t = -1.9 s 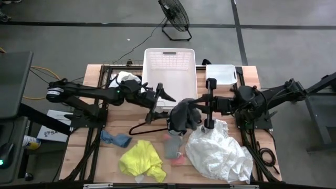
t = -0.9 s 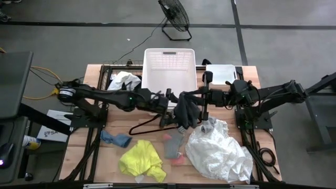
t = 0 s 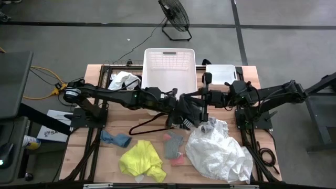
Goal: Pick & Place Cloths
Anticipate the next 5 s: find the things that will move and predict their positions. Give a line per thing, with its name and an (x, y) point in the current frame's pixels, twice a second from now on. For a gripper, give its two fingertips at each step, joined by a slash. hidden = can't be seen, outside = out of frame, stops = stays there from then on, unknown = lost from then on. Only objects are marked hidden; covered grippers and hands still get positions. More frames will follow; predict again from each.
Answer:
dark grey underwear: (187, 112) (187, 112) (186, 109) (168, 93) (151, 78) (136, 66) (130, 66) (127, 69) (124, 72) (127, 78) (127, 78)
robot's left gripper: (190, 113)/(190, 114) (189, 114)/(189, 114) (186, 113)/(186, 113) (173, 100)/(173, 100) (150, 74)/(150, 75) (136, 63)/(136, 63) (127, 57)/(127, 57) (122, 59)/(122, 60) (126, 71)/(126, 71) (127, 82)/(127, 82) (127, 82)/(128, 83)
robot's right gripper: (183, 95)/(183, 95) (184, 96)/(184, 96) (187, 94)/(190, 84) (191, 90)/(201, 76) (191, 92)/(200, 78) stops

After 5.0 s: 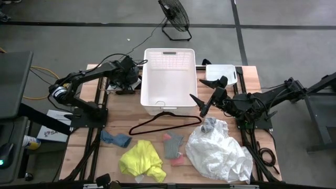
robot's left gripper: (127, 82)/(128, 83) (126, 79)/(128, 83) (124, 76)/(130, 81) (128, 78)/(128, 78) (128, 80)/(128, 80) (129, 82)/(129, 82) (129, 85)/(129, 85) (127, 80)/(129, 81) (122, 72)/(127, 74) (117, 79)/(121, 81) (122, 87)/(124, 91)

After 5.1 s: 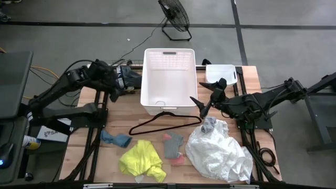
blue socks: (116, 139) (116, 139) (116, 139) (116, 139) (116, 139) (116, 139) (116, 139) (116, 139) (118, 140) (127, 139) (144, 132)
robot's left gripper: (123, 90)/(125, 94) (121, 104)/(122, 109) (118, 117)/(118, 122) (115, 131)/(113, 137) (110, 139)/(107, 146) (114, 138)/(111, 144) (114, 136)/(111, 142) (118, 138)/(115, 143) (118, 143)/(117, 143) (124, 139)/(124, 139) (144, 129)/(144, 130)
robot's right gripper: (191, 96)/(199, 83) (191, 99)/(199, 86) (191, 99)/(199, 86) (191, 99)/(199, 86) (191, 100)/(198, 87) (190, 101)/(198, 88) (190, 101)/(197, 88) (190, 101)/(197, 88) (190, 101)/(197, 88) (190, 103)/(196, 90) (182, 113)/(186, 98)

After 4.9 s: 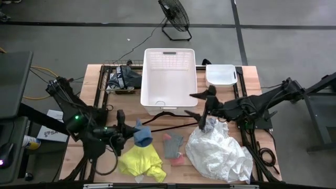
blue socks: (142, 134) (153, 124) (164, 115) (175, 107) (177, 106) (177, 101) (185, 95) (204, 82) (212, 76) (218, 74) (219, 75)
robot's left gripper: (141, 131)/(140, 131) (158, 116)/(158, 117) (167, 107)/(167, 108) (173, 104)/(173, 104) (173, 103)/(173, 104) (173, 98)/(173, 99) (173, 91)/(173, 100) (159, 80)/(161, 90) (149, 79)/(152, 90) stops
robot's right gripper: (185, 110)/(190, 95) (175, 119)/(177, 103) (171, 115)/(174, 98) (168, 112)/(170, 97) (169, 103)/(170, 100) (172, 97)/(172, 97) (177, 89)/(177, 89) (204, 73)/(204, 73) (213, 68)/(213, 68) (222, 63)/(222, 63) (222, 63)/(222, 63)

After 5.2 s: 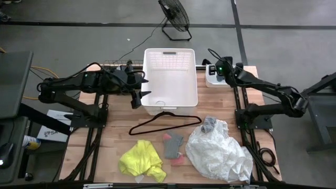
robot's right gripper: (222, 63)/(222, 63) (224, 67)/(224, 67) (224, 69)/(225, 69) (217, 68)/(224, 69) (211, 70)/(216, 70) (206, 84)/(209, 83) (203, 102)/(205, 98) (205, 119)/(206, 114) (208, 138)/(210, 133) (213, 156)/(216, 150) (220, 159)/(226, 155)

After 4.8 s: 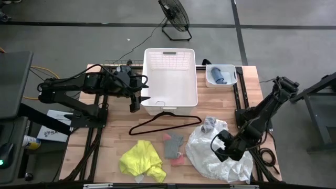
white shirt: (218, 152) (218, 152) (218, 152) (218, 152) (218, 152) (213, 150) (208, 147) (201, 141) (194, 131) (207, 102) (214, 89)
light grey socks: (208, 125) (208, 125) (208, 125) (208, 125) (208, 125) (206, 124) (204, 122) hidden hidden (193, 130) (193, 130)
robot's left gripper: (148, 87)/(150, 97) (148, 88)/(149, 98) (148, 88)/(149, 98) (148, 88)/(149, 98) (148, 88)/(149, 98) (148, 88)/(149, 98) (148, 88)/(149, 98) (148, 88)/(149, 98) (148, 89)/(149, 99) (149, 91)/(149, 101) (162, 93)/(160, 104)
robot's right gripper: (218, 157)/(223, 153) (219, 160)/(225, 157) (219, 156)/(226, 153) (217, 155)/(224, 153) (219, 155)/(221, 154) (214, 151)/(214, 151) (205, 149)/(205, 149) (201, 143)/(201, 142) (207, 128)/(207, 128) (222, 94)/(222, 93) (233, 78)/(233, 77)

